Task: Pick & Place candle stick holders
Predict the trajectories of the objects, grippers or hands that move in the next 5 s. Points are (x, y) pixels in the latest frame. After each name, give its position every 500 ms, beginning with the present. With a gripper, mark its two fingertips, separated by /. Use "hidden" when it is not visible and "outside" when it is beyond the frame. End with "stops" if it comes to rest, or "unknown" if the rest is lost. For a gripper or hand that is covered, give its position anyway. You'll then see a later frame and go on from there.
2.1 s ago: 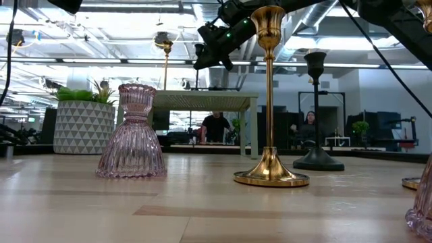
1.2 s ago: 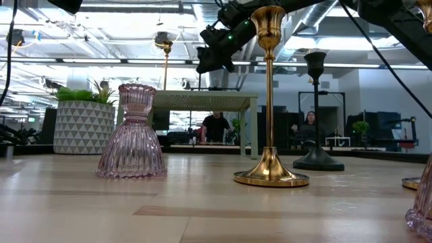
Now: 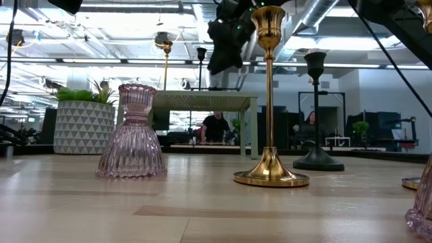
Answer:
robot's left gripper: outside outside outside outside outside outside outside (95, 79)/(95, 79) (81, 77)/(81, 77) (94, 99)/(92, 98) (97, 104)/(83, 100)
robot's right gripper: (209, 69)/(211, 74) (217, 52)/(218, 56) (237, 6)/(237, 11) outside/(262, 4) outside/(274, 4) outside/(274, 4) outside/(273, 4) outside/(273, 4) outside stops

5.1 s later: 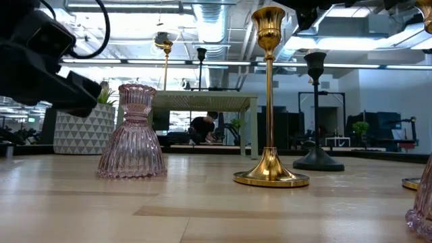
pink ribbed glass candle holder: (133, 132) (133, 132) (133, 132) (133, 132) (133, 132) (133, 132) (133, 132) (133, 131) (140, 127) (148, 123) (158, 110)
robot's left gripper: (98, 112)/(80, 108) (112, 108)/(83, 98) (140, 128)/(107, 125) (156, 124)/(130, 118) (165, 109)/(137, 96) (165, 111)/(136, 100) (162, 111)/(140, 102) (160, 110)/(142, 103) (161, 111)/(147, 103) (166, 110)/(156, 103) (178, 103)/(171, 95)

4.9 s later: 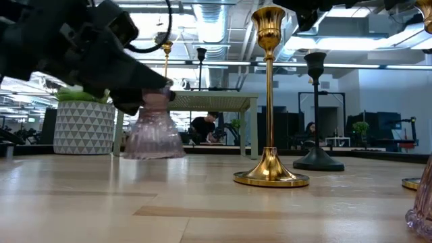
pink ribbed glass candle holder: (155, 120) (174, 73) (199, 42) (216, 54) (225, 72) (228, 78) (229, 79) stops
robot's left gripper: (176, 102)/(168, 93) (188, 51)/(186, 39) (209, 28)/(211, 19) (220, 44)/(227, 39) (232, 60)/(239, 56) (228, 67)/(237, 64) (229, 69)/(238, 65) (231, 76)/(240, 72) (231, 76)/(242, 72) (221, 61)/(231, 58) (203, 35)/(206, 32)
robot's right gripper: outside outside/(273, 4) (276, 4)/(274, 9) (278, 8)/(275, 13) (279, 13)/(277, 18) (280, 15)/(277, 19) (280, 14)/(277, 19) (281, 17)/(278, 22) (281, 18)/(279, 23) (280, 20)/(278, 24) (253, 43)/(252, 45)

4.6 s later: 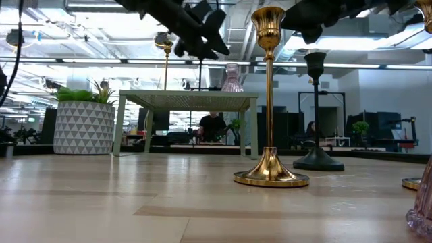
robot's left gripper: (217, 59)/(227, 56) (194, 30)/(196, 27) (159, 13)/(159, 13) (150, 1)/(150, 1) stops
robot's right gripper: (278, 21)/(276, 26) (247, 47)/(247, 47) (224, 70)/(224, 70) (229, 80)/(229, 80) (231, 82)/(231, 82) (233, 80)/(233, 80) (230, 77)/(230, 77) (214, 93)/(214, 93) (214, 91)/(214, 91) (218, 94)/(218, 94) (218, 95)/(218, 95)

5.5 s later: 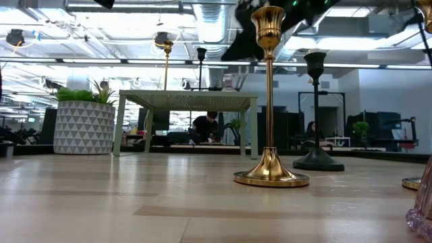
robot's left gripper: (148, 2)/(148, 2) (143, 14)/(143, 14) (136, 2)/(136, 2) stops
robot's right gripper: (221, 60)/(221, 60) (230, 32)/(230, 33) (233, 23)/(233, 23) (253, 6)/(253, 6) (285, 16)/(285, 16) outside (335, 22)/(335, 22) (358, 69)/(358, 69) (343, 90)/(342, 91) (344, 105)/(341, 112) (321, 131)/(320, 133)

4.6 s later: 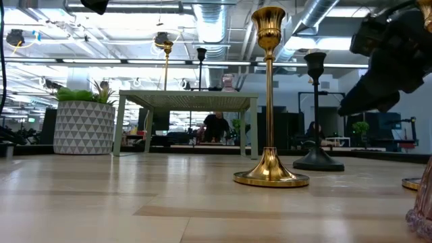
black metal candlestick holder: (317, 112) (314, 106) (310, 100) (299, 84) (256, 31) (210, 35) (196, 48) (199, 57) (201, 59) (201, 61) (198, 65)
robot's right gripper: (340, 107)/(338, 114) (315, 133)/(315, 136) (308, 141)/(308, 142) (294, 112)/(294, 112) (250, 44)/(250, 44) (202, 48)/(202, 48) (191, 68)/(191, 68) (195, 72)/(195, 72) (196, 74)/(196, 74) (198, 77)/(198, 77) (193, 84)/(193, 84)

